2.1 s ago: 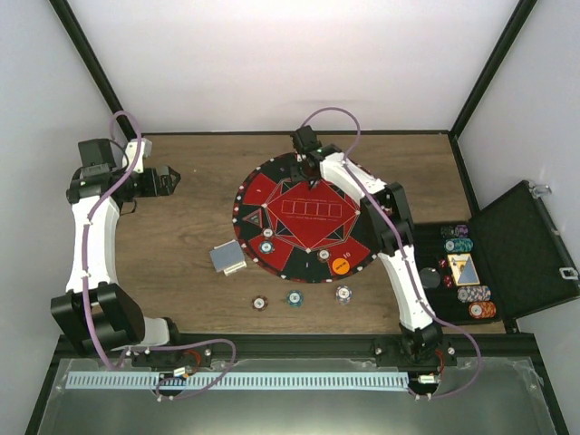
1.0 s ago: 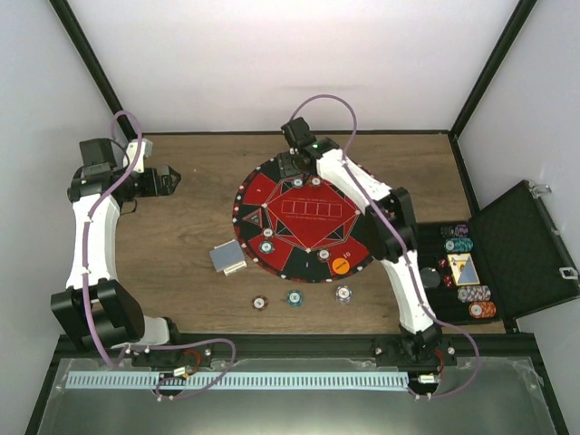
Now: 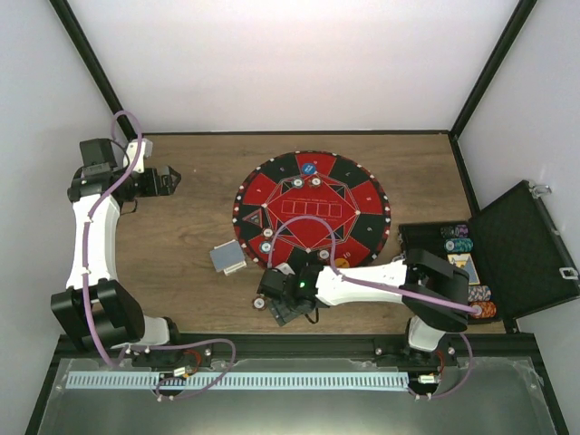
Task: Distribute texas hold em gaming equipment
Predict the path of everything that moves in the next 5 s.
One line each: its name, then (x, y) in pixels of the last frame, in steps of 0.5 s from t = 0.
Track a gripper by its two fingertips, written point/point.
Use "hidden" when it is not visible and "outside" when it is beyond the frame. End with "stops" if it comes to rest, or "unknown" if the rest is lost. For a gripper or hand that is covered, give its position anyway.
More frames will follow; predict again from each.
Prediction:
robot's right gripper: (278, 313)/(302, 298) (280, 309)/(303, 295) (275, 299)/(296, 286) (279, 304)/(298, 292) (283, 302)/(294, 295) (282, 303)/(297, 294) (284, 302)/(296, 294) (286, 297)/(297, 290) (323, 240)/(336, 237) (334, 245)/(347, 243) (330, 247)/(355, 243)

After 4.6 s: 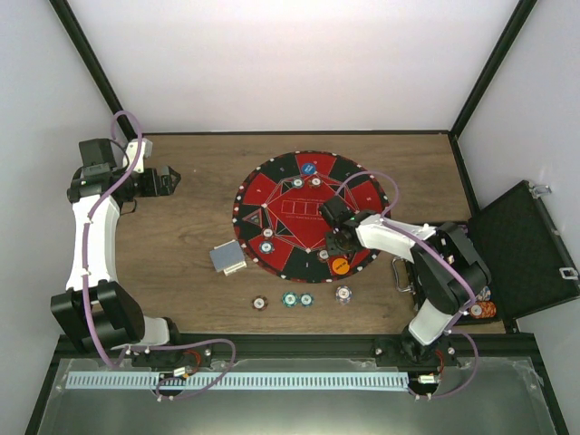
robot's right gripper: (335, 246)/(347, 244) (331, 245)/(356, 242) (329, 268)/(355, 265) (333, 289)/(357, 287) (332, 291)/(353, 289) (335, 293)/(349, 291) (335, 288)/(350, 287) (296, 247)/(310, 244) (266, 219)/(278, 215) (263, 218)/(274, 214) (260, 217)/(278, 211)

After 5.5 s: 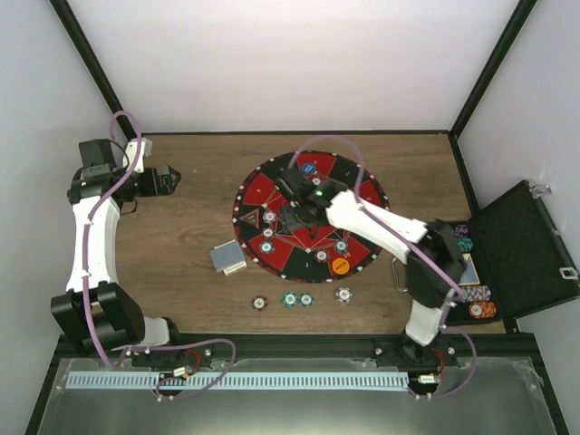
purple-white poker chip: (343, 295) hidden hidden hidden hidden hidden hidden hidden hidden (333, 177) hidden
robot's right gripper: (287, 221)/(309, 215) (328, 279)/(355, 276) (330, 295)/(355, 293) (332, 298)/(351, 296) (335, 298)/(350, 296) (335, 294)/(349, 293) (320, 233)/(333, 233) (326, 170)/(338, 170) (329, 178)/(340, 177) (324, 172)/(343, 171) (322, 211)/(349, 210)

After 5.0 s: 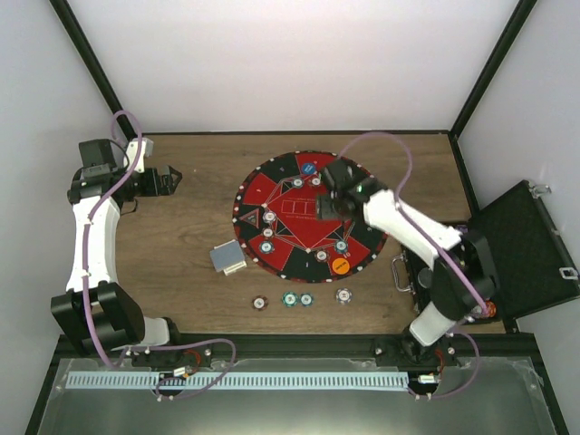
purple-white poker chip: (343, 295) hidden hidden hidden hidden hidden hidden hidden (361, 246) hidden (361, 246)
robot's left gripper: (150, 175)/(181, 176) (152, 175)/(182, 175) (152, 175)/(182, 175) (153, 177)/(182, 177) (153, 179)/(183, 178) (153, 179)/(183, 178) (155, 182)/(184, 184) (170, 205)/(193, 219) (205, 236)/(219, 261) (214, 243)/(224, 272) (216, 244)/(224, 274)
robot's right gripper: (322, 209)/(349, 208) (329, 293)/(358, 291) (332, 299)/(358, 299) (335, 297)/(352, 296) (336, 295)/(350, 295) (339, 283)/(353, 284) (349, 246)/(363, 249) (353, 242)/(369, 245) (336, 229)/(365, 235) (306, 257)/(335, 258) (302, 270)/(328, 271)

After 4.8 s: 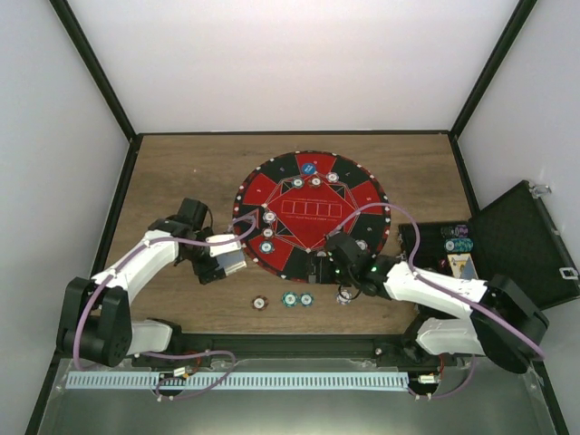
blue-backed card deck: (227, 256) (227, 256) (227, 256) (227, 256) (227, 256) (228, 256) (230, 256) (230, 255) (229, 253) (232, 253) (239, 254)
robot's left gripper: (216, 246)/(224, 277) (214, 243)/(223, 273) (213, 246)/(221, 276) (213, 246)/(221, 276) (213, 247)/(221, 276) (213, 247)/(222, 276) (215, 251)/(222, 273) (215, 252)/(221, 272) (215, 249)/(220, 269) (215, 245)/(220, 265) (226, 248)/(229, 268)
robot's right gripper: (303, 268)/(330, 269) (300, 269)/(326, 269) (301, 269)/(326, 269) (301, 268)/(326, 269) (301, 269)/(326, 270) (301, 270)/(326, 271) (301, 272)/(325, 272) (299, 272)/(323, 273) (294, 270)/(317, 270) (282, 261)/(303, 262) (251, 249)/(265, 253)

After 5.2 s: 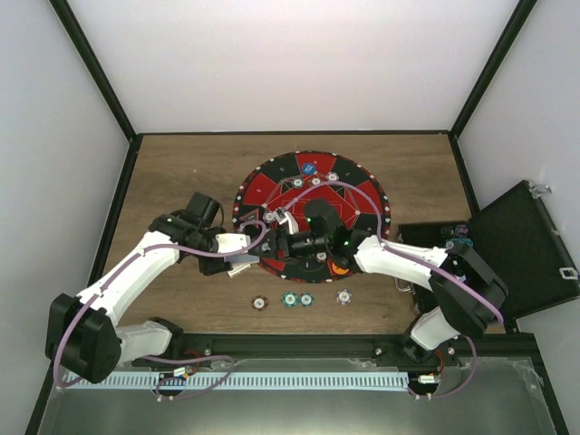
robot's left gripper: (229, 247)/(231, 268) (233, 248)/(234, 269) (237, 246)/(239, 268) (239, 246)/(240, 268) (239, 245)/(240, 266) (242, 236)/(245, 272) (251, 243)/(250, 275) (251, 247)/(250, 274) (250, 248)/(250, 274) (250, 248)/(250, 273) (244, 250)/(244, 275)
robot's right gripper: (249, 251)/(262, 255) (266, 254)/(278, 259) (265, 253)/(274, 260) (252, 252)/(260, 259) (247, 254)/(250, 258) (245, 255)/(246, 257) (242, 261)/(244, 263) (241, 263)/(242, 265) stops

